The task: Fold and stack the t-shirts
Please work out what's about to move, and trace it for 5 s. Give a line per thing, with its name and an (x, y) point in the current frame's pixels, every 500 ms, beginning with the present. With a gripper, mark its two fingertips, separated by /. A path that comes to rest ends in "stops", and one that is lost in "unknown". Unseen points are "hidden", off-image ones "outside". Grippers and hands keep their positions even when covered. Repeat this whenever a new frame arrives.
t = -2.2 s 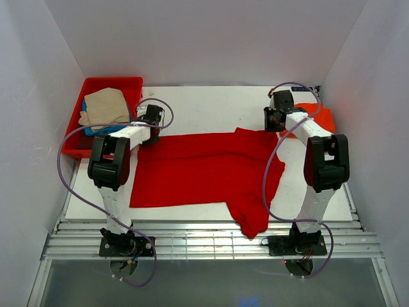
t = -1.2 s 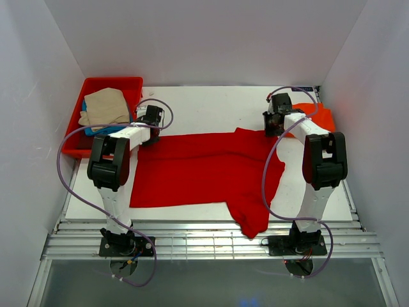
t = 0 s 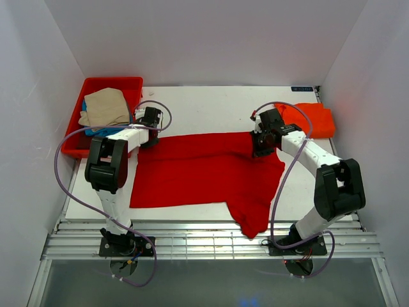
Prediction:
robot's right gripper: (253, 156)/(253, 156) (251, 176)/(251, 176) (261, 192)/(261, 192) (248, 180)/(251, 180) (228, 186)/(232, 185) (226, 188)/(230, 187) (227, 187)/(228, 186) (229, 187)/(229, 187) (229, 188)/(229, 188) (229, 194)/(229, 194) (235, 157)/(235, 157)

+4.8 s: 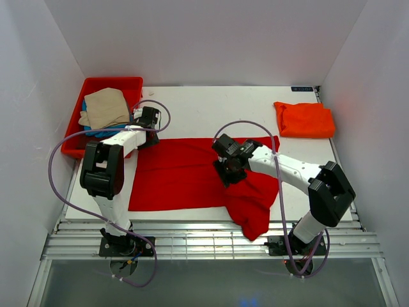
red t-shirt: (211, 178) (211, 178) (211, 178) (213, 174) (215, 164) (216, 160) stops
robot's left gripper: (142, 147)/(151, 144) (147, 146)/(147, 146) (149, 149)/(149, 149) (148, 148)/(148, 148) (152, 134)/(152, 134) (152, 123)/(156, 122) (153, 135)/(153, 135) (154, 143)/(154, 143) (153, 143)/(153, 143) (151, 143)/(151, 143) (149, 143)/(149, 143)
robot's right gripper: (226, 186)/(234, 182) (250, 153)/(250, 153) (259, 152)/(259, 152) (263, 148)/(263, 148) (262, 136)/(262, 136) (266, 114)/(269, 114) (266, 143)/(266, 143) (262, 150)/(262, 150) (262, 155)/(262, 155) (263, 155)/(263, 155) (266, 156)/(266, 156)

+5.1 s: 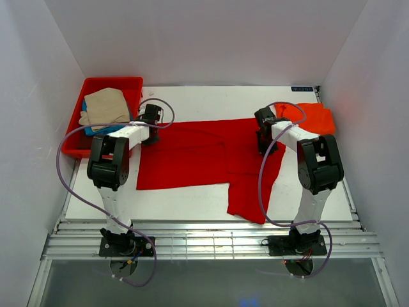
robot's left gripper: (148, 143)/(148, 143) (148, 140)/(148, 140) (145, 121)/(152, 119) (135, 179)/(142, 177) (136, 188)/(143, 186) (137, 189)/(143, 187) (137, 189)/(143, 187) (137, 189)/(143, 187) (139, 188)/(143, 187) (136, 189)/(143, 187) (143, 188)/(143, 188)
robot's right gripper: (266, 156)/(266, 156) (269, 156)/(269, 156) (259, 144)/(264, 143) (247, 194)/(252, 193) (254, 208)/(260, 208) (257, 214)/(263, 213) (260, 221)/(266, 221) (260, 222)/(265, 222) (263, 220)/(263, 220) (260, 207)/(260, 207) (262, 207)/(262, 207)

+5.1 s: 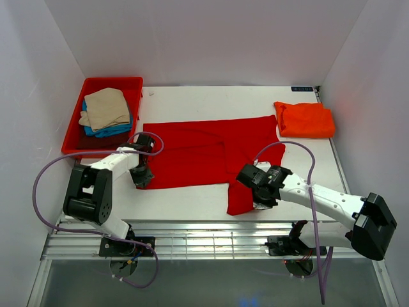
red t-shirt: (215, 159) (213, 157) (211, 154) (209, 151) (208, 151) (208, 151) (210, 149) (212, 146) stops
robot's left gripper: (143, 188)/(143, 188) (143, 186)/(143, 186) (149, 168)/(149, 168) (147, 167)/(147, 167) (136, 186)/(144, 183) (138, 189)/(145, 187) (143, 187)/(144, 187) (146, 174)/(146, 174) (150, 158)/(150, 158) (149, 161)/(149, 160) (147, 164)/(147, 164)
robot's right gripper: (262, 207)/(262, 207) (255, 193)/(255, 193) (259, 171)/(259, 171) (259, 145)/(259, 145) (257, 142)/(257, 142) (256, 142)/(256, 142) (262, 142)/(262, 142) (266, 131)/(266, 131) (264, 125)/(264, 125) (263, 119)/(263, 119) (263, 121)/(263, 121)

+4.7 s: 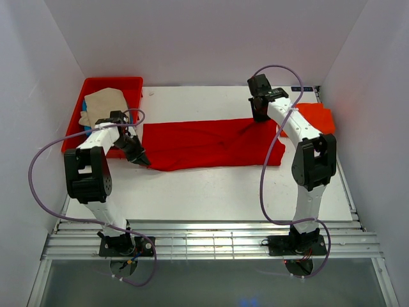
robot's left gripper: (150, 164)/(150, 164) (141, 161)/(141, 161) (142, 159)/(142, 159) (144, 156)/(144, 156) (145, 153)/(145, 153) (144, 151)/(144, 151) (143, 150)/(143, 150) (135, 139)/(139, 135) (162, 132)/(162, 132) (215, 151)/(215, 151) (215, 158)/(215, 158)
robot's right gripper: (263, 121)/(263, 121) (264, 121)/(264, 121) (264, 120)/(264, 120) (265, 119)/(265, 119) (266, 119)/(266, 119) (266, 119)/(266, 119) (267, 118)/(267, 118) (266, 114)/(270, 114) (264, 116)/(270, 115) (246, 117)/(252, 116) (230, 124)/(235, 122)

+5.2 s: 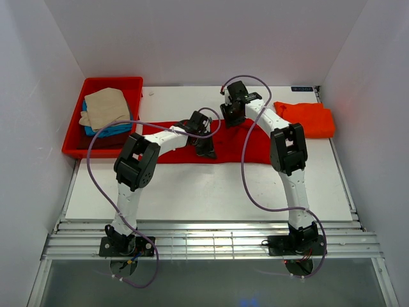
red t-shirt: (211, 141) (211, 141) (211, 141) (212, 142) (212, 141) (211, 143) (210, 144) (209, 145) (207, 148) (205, 150) (204, 154)
robot's left gripper: (216, 158)/(216, 158) (216, 158)/(216, 158) (216, 159)/(216, 159) (216, 159)/(216, 159) (216, 159)/(216, 159) (216, 160)/(216, 160) (200, 153)/(201, 153) (157, 156)/(157, 156) (153, 161)/(153, 161) (157, 182)/(157, 182) (174, 199)/(174, 199)
robot's right gripper: (228, 127)/(233, 126) (236, 129)/(241, 127) (242, 129)/(246, 127) (247, 129)/(247, 129) (243, 111)/(243, 111) (235, 119)/(239, 117) (254, 123)/(254, 123) (259, 151)/(259, 151) (260, 161)/(260, 161) (258, 147)/(258, 147) (254, 129)/(254, 129)

